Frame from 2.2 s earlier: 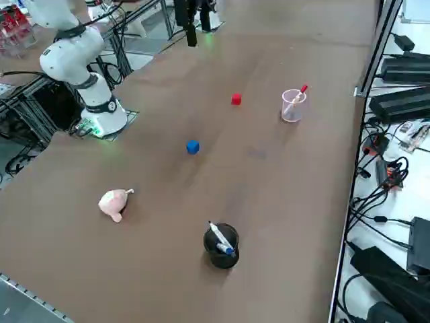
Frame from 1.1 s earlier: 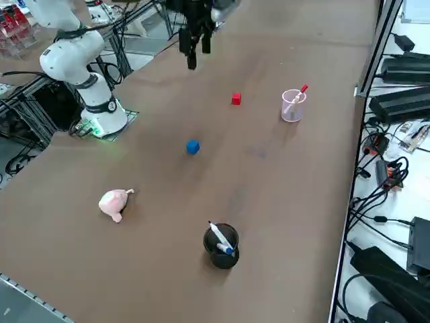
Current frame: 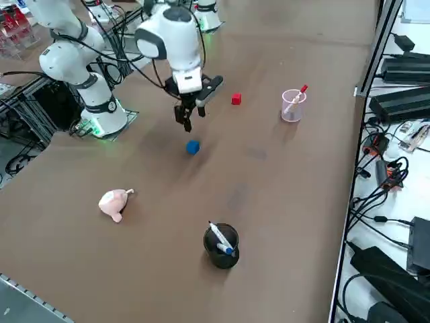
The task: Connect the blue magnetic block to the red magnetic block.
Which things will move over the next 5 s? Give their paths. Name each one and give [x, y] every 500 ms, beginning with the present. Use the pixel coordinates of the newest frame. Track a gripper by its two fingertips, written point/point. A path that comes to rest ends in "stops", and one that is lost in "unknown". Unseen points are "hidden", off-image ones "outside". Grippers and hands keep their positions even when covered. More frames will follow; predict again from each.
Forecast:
blue magnetic block: [193, 147] [193, 147] [193, 147] [198, 146] [203, 145] [207, 145] [210, 146] stops
gripper: [188, 131]/[203, 116] [189, 147]/[203, 133] [188, 152]/[201, 138] [189, 153]/[198, 144] [196, 152]/[203, 145] [206, 151]/[212, 144] [209, 152]/[215, 144] [210, 152]/[217, 143] [210, 146]/[221, 131] [224, 112]/[232, 98] [236, 96]/[241, 84]

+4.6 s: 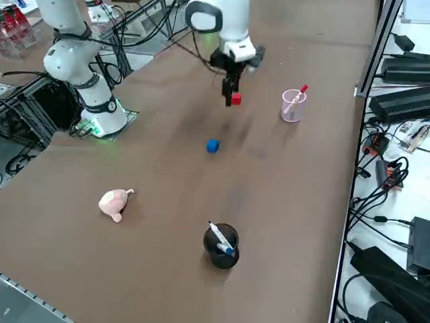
red magnetic block: [236, 99] [236, 99] [237, 99] [237, 100] [238, 100] [237, 104] [236, 110] [232, 119] [227, 128] [223, 133] [221, 136]
gripper: [229, 106]/[236, 92] [237, 94]/[242, 82] [235, 98]/[241, 87] [233, 105]/[239, 94] [234, 105]/[237, 99] [237, 102]/[244, 97] [233, 109]/[243, 107] [226, 123]/[237, 126] [222, 130]/[233, 133] [218, 132]/[229, 136] [217, 136]/[227, 139]

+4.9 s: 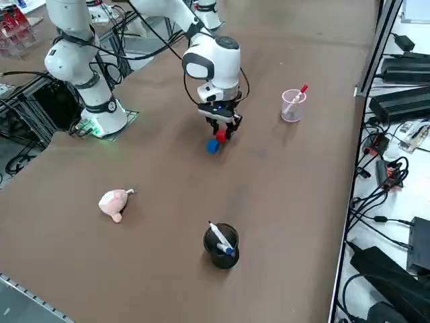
gripper: [217, 135]/[227, 138] [217, 137]/[227, 140] [216, 138]/[226, 141] [215, 138]/[225, 142] [215, 138]/[225, 142] [213, 138]/[226, 142] [213, 130]/[235, 132] [216, 106]/[239, 104] [223, 89]/[245, 82] [221, 91]/[239, 78] [216, 94]/[230, 77]

